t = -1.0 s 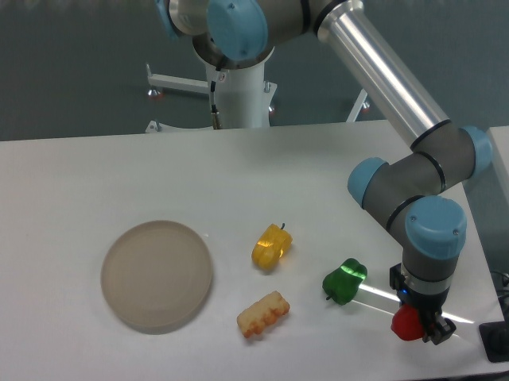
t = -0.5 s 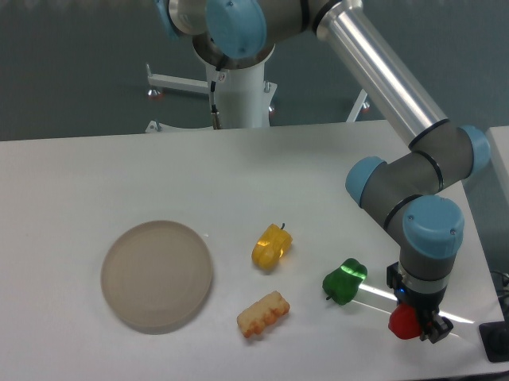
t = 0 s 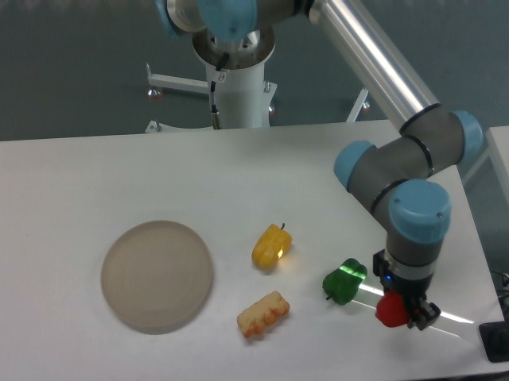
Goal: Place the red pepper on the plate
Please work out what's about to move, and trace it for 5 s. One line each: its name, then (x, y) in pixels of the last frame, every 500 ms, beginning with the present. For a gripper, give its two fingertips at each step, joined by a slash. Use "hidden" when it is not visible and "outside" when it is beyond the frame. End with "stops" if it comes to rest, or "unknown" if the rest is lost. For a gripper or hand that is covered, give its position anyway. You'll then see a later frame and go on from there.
red pepper: (397, 306) (350, 288) (304, 276) (261, 268) (216, 263) (171, 257) (164, 259) (161, 262) stops
gripper: (414, 323)/(394, 298) (362, 302)/(340, 278) (318, 291)/(297, 267) (276, 278)/(255, 256) (227, 265)/(206, 245) (183, 265)/(163, 246) (171, 269)/(153, 249) (172, 272)/(154, 253) stops

